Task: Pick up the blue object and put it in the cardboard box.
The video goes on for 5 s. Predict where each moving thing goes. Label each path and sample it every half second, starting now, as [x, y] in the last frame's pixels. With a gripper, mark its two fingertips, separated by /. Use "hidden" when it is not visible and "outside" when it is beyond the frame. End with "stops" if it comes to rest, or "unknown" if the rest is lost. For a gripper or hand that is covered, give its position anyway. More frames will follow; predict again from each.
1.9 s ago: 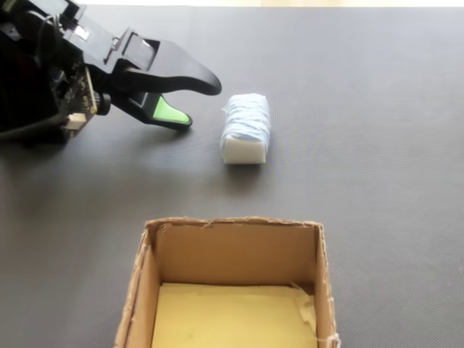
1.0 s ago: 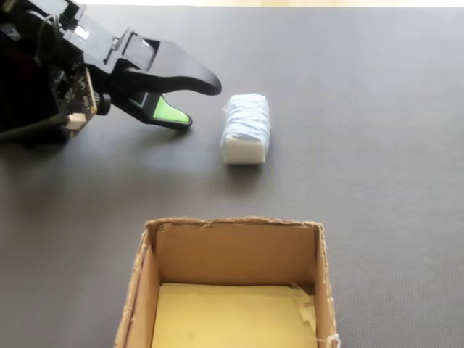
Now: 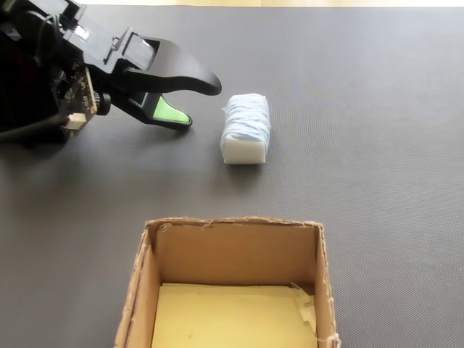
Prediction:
foam block wrapped in light blue yarn: [246, 129] [246, 129] [246, 129] [246, 129] [246, 129] [246, 129] [246, 129] [246, 129] [251, 130] [261, 129] [255, 125]
black gripper with green pad: [218, 89]/[189, 123] [218, 89]/[189, 123] [218, 89]/[189, 123] [219, 90]/[190, 126] [220, 92]/[191, 130] [220, 93]/[191, 134] [228, 88]/[191, 126] [259, 103]/[212, 132] [282, 110]/[230, 135] [288, 113]/[243, 134] [275, 111]/[239, 133]

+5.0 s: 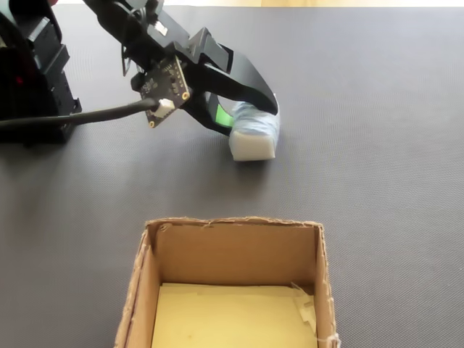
foam block wrapped in light blue yarn: [255, 125] [236, 94] [223, 83] [207, 165] [213, 252] [252, 344] stops
black gripper with green pad: [275, 111]/[239, 133] [254, 74]/[221, 104] [246, 58]/[210, 94] [229, 145]/[202, 170] [229, 182]/[210, 209] [252, 142]/[241, 190] [272, 67]/[253, 120] [267, 36]/[243, 88] [233, 70]/[205, 114] [219, 90]/[188, 130] [219, 90]/[188, 130]

